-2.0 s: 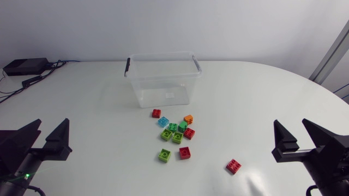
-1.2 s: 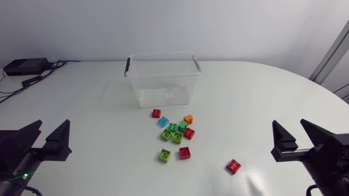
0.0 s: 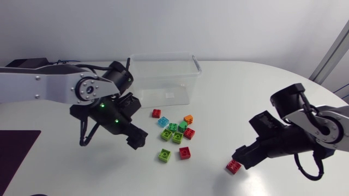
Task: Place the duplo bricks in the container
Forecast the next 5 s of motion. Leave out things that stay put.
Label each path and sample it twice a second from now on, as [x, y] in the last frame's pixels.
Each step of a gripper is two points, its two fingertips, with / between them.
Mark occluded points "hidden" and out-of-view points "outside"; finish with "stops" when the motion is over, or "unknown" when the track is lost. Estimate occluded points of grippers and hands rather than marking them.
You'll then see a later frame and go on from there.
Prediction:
red duplo brick: [233, 166] [233, 166] [233, 166] [227, 143] [221, 119] [203, 89] [189, 88] [172, 90] [168, 90] stops
lime green duplo brick: [165, 155] [165, 155] [165, 155] [161, 155] [156, 154] [155, 154] [155, 154] [155, 154] [155, 154] hidden hidden
robot's left gripper: [126, 137]/[143, 150] [135, 144]/[151, 157] [145, 146]/[161, 159] [155, 155]/[169, 167] [150, 155]/[158, 160] [141, 142]/[149, 147] [140, 148]/[148, 152] [146, 151]/[154, 156] [147, 158]/[155, 164] [144, 150]/[157, 161] [151, 154]/[159, 162]
robot's right gripper: [232, 159]/[251, 149] [231, 175]/[246, 163] [232, 169]/[238, 163] [236, 156]/[243, 151] [227, 125]/[234, 122] [202, 92]/[209, 90] [185, 65]/[196, 62] [194, 62]/[216, 57] [203, 111]/[225, 101] [202, 126]/[223, 113] [198, 135]/[218, 121]

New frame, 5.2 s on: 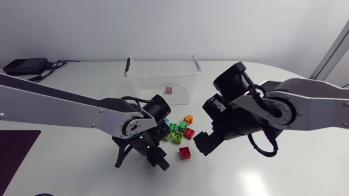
lime green duplo brick: hidden hidden [145, 85] hidden [153, 89] hidden hidden hidden hidden [153, 89] hidden
red duplo brick: [184, 153] [184, 153] [184, 153] [184, 153] hidden hidden [192, 66] [189, 63] [180, 82] [176, 96] [175, 96]
robot's left gripper: [151, 156]/[157, 162] [140, 112]/[147, 117] [141, 72]/[149, 75] [137, 66]/[149, 68] [132, 57]/[153, 61] [145, 104]/[163, 113] [158, 127]/[172, 138] [159, 130]/[172, 140] [159, 131]/[172, 141] [161, 136]/[169, 142] [163, 132]/[169, 136]
robot's right gripper: [195, 146]/[214, 131] [186, 162]/[203, 147] [176, 162]/[193, 146] [177, 163]/[193, 149] [184, 147]/[192, 142] [199, 99]/[207, 97] [190, 69]/[198, 67] [187, 64]/[195, 63] [178, 67]/[195, 64] [194, 97]/[214, 92] [193, 134]/[210, 122]

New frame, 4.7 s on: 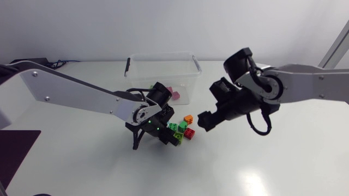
lime green duplo brick: hidden hidden [155, 81] [154, 63] [153, 78] [152, 94] [152, 100] hidden hidden hidden hidden
red duplo brick: [189, 133] hidden hidden hidden hidden [195, 69] [189, 65] [183, 82] hidden hidden hidden
robot's left gripper: [163, 137]/[169, 142] [162, 119]/[168, 124] [149, 83]/[157, 86] [150, 64]/[157, 67] [145, 68]/[159, 72] [133, 62]/[152, 67] [138, 96]/[156, 106] [151, 112]/[167, 125] [168, 127]/[183, 140] [170, 137]/[185, 148] [174, 141]/[181, 146]
robot's right gripper: [198, 124]/[216, 115] [190, 143]/[205, 131] [185, 139]/[198, 127] [187, 136]/[194, 130] [198, 119]/[203, 114] [194, 76]/[201, 73] [185, 65]/[192, 63] [178, 71]/[191, 67] [189, 73]/[208, 68] [203, 97]/[222, 92] [205, 119]/[223, 113]

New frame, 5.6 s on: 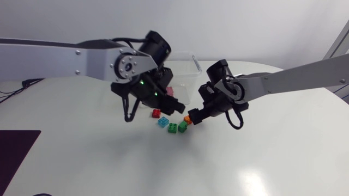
orange duplo brick: [188, 119] hidden hidden [189, 114] [190, 96] [190, 81] [186, 87] [181, 94] [177, 88] stops
robot's left gripper: [164, 114]/[172, 117] [146, 62]/[154, 63] [150, 72]/[157, 73] [150, 70]/[157, 71] [144, 67]/[161, 69] [134, 79]/[155, 87] [136, 102]/[155, 113] [145, 114]/[163, 125] [145, 115]/[163, 124] [145, 111]/[163, 116] [145, 112]/[163, 116]
robot's right gripper: [191, 121]/[208, 114] [184, 118]/[201, 110] [183, 121]/[200, 114] [188, 123]/[195, 120] [193, 98]/[200, 96] [190, 72]/[197, 71] [185, 67]/[192, 66] [179, 71]/[194, 68] [192, 74]/[214, 70] [197, 115]/[218, 108] [192, 133]/[212, 122]

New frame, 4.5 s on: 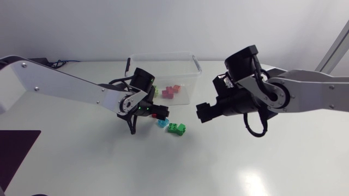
red duplo brick: [156, 113] [156, 113] [156, 113] [155, 116] hidden hidden hidden [144, 93] [144, 94] [144, 94] hidden
green duplo brick: [181, 130] [181, 130] [181, 130] [181, 130] hidden hidden hidden [185, 73] [183, 66] [182, 90] [181, 97]
robot's left gripper: [145, 111]/[163, 116] [145, 112]/[163, 116] [150, 114]/[162, 117] [151, 119]/[158, 120] [143, 98]/[150, 100] [137, 73]/[145, 74] [147, 58]/[154, 58] [140, 61]/[156, 62] [127, 63]/[150, 67] [139, 94]/[159, 104] [151, 112]/[167, 123]
robot's right gripper: [197, 115]/[218, 108] [192, 133]/[212, 122] [189, 140]/[207, 128] [181, 136]/[197, 124] [175, 132]/[188, 121] [180, 132]/[185, 128] [189, 114]/[195, 110] [187, 85]/[194, 82] [183, 68]/[190, 66] [177, 65]/[190, 63] [185, 76]/[205, 70]

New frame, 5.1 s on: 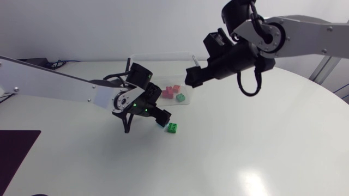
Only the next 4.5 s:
translucent blue duplo brick: [163, 122] [163, 122] hidden hidden [162, 103] [156, 90] [151, 72] [148, 65] [147, 61] [148, 56]
green duplo brick: [172, 128] [172, 128] [172, 128] [172, 128] [172, 128] [172, 128] hidden [172, 128] [171, 127] [174, 116]
robot's left gripper: [152, 111]/[168, 122] [156, 115]/[171, 126] [155, 117]/[167, 127] [158, 121]/[164, 126] [159, 112]/[163, 116] [151, 93]/[157, 97] [145, 72]/[151, 76] [142, 68]/[149, 71] [141, 65]/[148, 68] [141, 61]/[148, 64]
robot's right gripper: [185, 84]/[205, 78] [191, 118]/[210, 109] [194, 131]/[212, 121] [187, 143]/[202, 130] [175, 134]/[187, 120] [172, 137]/[182, 122] [170, 136]/[178, 122] [173, 137]/[179, 126] [173, 134]/[177, 126] [175, 128]/[178, 122]

